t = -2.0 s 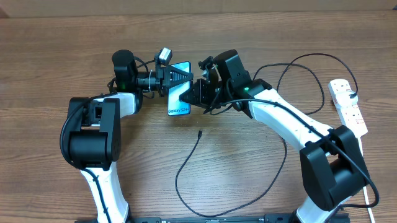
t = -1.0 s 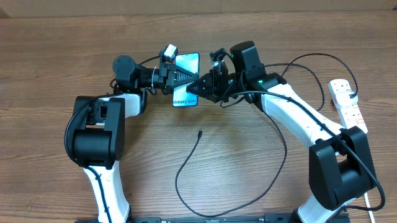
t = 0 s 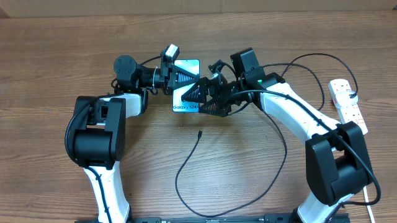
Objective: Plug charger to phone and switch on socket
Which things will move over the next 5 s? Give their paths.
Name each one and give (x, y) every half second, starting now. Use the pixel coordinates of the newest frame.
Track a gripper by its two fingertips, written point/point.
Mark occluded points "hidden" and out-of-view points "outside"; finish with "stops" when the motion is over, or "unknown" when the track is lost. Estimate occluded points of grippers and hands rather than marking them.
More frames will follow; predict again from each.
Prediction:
Galaxy smartphone with blue screen: (186, 86) (186, 97) (187, 103) (188, 110) (187, 114) (184, 115) (180, 116) (177, 116) (177, 116) (169, 113) (165, 112)
robot's left gripper: (198, 81)/(198, 80) (198, 92)/(198, 92) (198, 97)/(198, 97) (197, 105)/(197, 105) (194, 112)/(194, 111) (192, 114)/(192, 114) (187, 112)/(187, 112) (183, 111)/(183, 111) (181, 111)/(181, 111) (172, 108)/(172, 108) (168, 107)/(168, 107)
robot's right gripper: (185, 100)/(200, 110) (194, 110)/(214, 118) (202, 101)/(226, 106) (215, 102)/(241, 106) (216, 102)/(242, 106) (216, 102)/(242, 106) (210, 109)/(229, 113) (208, 120)/(230, 128) (205, 128)/(221, 134) (202, 135)/(209, 138) (201, 137)/(210, 140)

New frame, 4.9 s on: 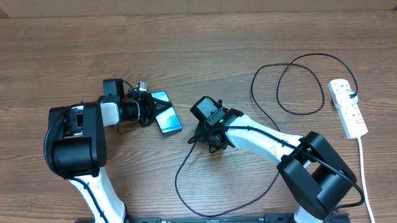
black charger cable: (281, 135) (281, 135) (281, 135) (283, 132) (287, 128) (290, 126) stops
robot's right gripper: (201, 136)/(210, 140) (195, 140)/(205, 143) (193, 137)/(199, 138) (214, 137)/(214, 137) (245, 116)/(245, 116) (249, 121)/(249, 121) (243, 122)/(256, 124) (248, 120)/(256, 123) (253, 121)/(254, 122) stops

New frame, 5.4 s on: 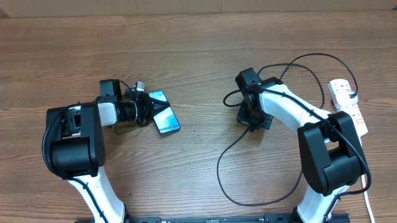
Galaxy smartphone with blue screen: (164, 112) (164, 112) (164, 112) (163, 112) (165, 111) (167, 110) (166, 105) (166, 96) (169, 89) (170, 86) (170, 84)
black charger cable: (290, 126) (290, 126) (290, 126) (290, 126) (290, 126) (289, 125) (288, 125) (285, 126) (282, 126) stops
robot's left gripper: (167, 107)/(167, 107) (167, 107)/(167, 107) (167, 107)/(167, 107) (168, 107)/(168, 107) (171, 103)/(171, 103) (171, 105)/(171, 105) (177, 96)/(177, 96) (175, 88)/(175, 88) (180, 80)/(180, 80) (180, 79)/(180, 79) (180, 76)/(180, 76)
robot's right gripper: (252, 124)/(252, 124) (251, 123)/(251, 123) (251, 123)/(251, 123) (249, 123)/(249, 123) (223, 123)/(223, 123) (211, 132)/(211, 132) (202, 139)/(202, 139) (188, 143)/(188, 143) (180, 131)/(180, 131) (178, 126)/(178, 126) (178, 124)/(178, 124)

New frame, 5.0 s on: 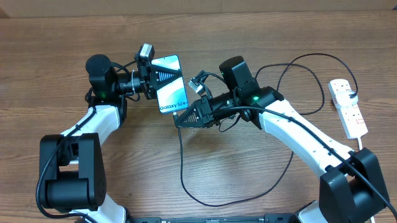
robot's right gripper: (178, 124)/(178, 124) (177, 125)/(177, 125) (179, 122)/(179, 122) (179, 122)/(179, 122) (179, 122)/(179, 122) (179, 120)/(179, 120) (178, 120)/(178, 120) (178, 119)/(178, 119) (176, 116)/(176, 116) (176, 115)/(176, 115) (179, 114)/(179, 114)

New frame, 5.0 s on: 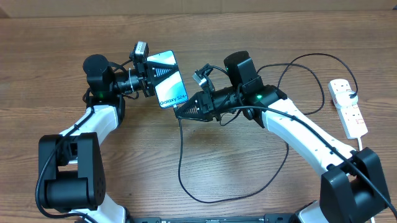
Galaxy smartphone with blue screen: (167, 79) (166, 79) (166, 79) (166, 79) (165, 78) (160, 81) (156, 86) (155, 99) (154, 110) (148, 111) (142, 112)
robot's left gripper: (178, 71)/(178, 71) (176, 72)/(176, 71) (176, 72)/(176, 71) (176, 71)/(176, 71) (175, 70)/(175, 70) (175, 70)/(175, 70) (164, 77)/(164, 77) (163, 93)/(163, 93) (155, 104)/(155, 104) (136, 107)/(136, 107) (139, 107)/(139, 107)
robot's right gripper: (179, 114)/(179, 114) (179, 112)/(179, 112) (182, 106)/(182, 106) (183, 106)/(183, 106) (180, 106)/(180, 106) (177, 113)/(177, 113) (193, 118)/(206, 121) (190, 121)/(209, 122) (182, 121)/(201, 121) (174, 129)/(191, 126) (179, 126)/(184, 125)

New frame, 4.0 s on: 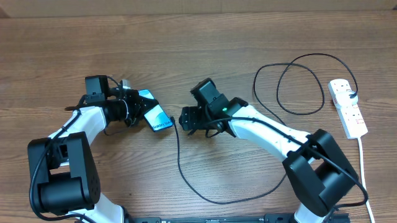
Galaxy smartphone with blue screen: (154, 110) (148, 111) (142, 112) (137, 113) stops
black charger cable: (280, 127) (281, 126) (282, 124) (283, 123) (284, 123) (286, 123) stops
robot's left gripper: (155, 104)/(155, 104) (136, 107)/(136, 107) (139, 107)/(139, 107) (142, 105)/(142, 105) stops
robot's right gripper: (182, 121)/(201, 121) (174, 129)/(191, 126) (179, 126)/(184, 125) (208, 121)/(208, 121) (245, 126)/(245, 126) (241, 125)/(251, 127) (233, 109)/(261, 116) (244, 116)/(254, 119) (244, 120)/(252, 122) stops

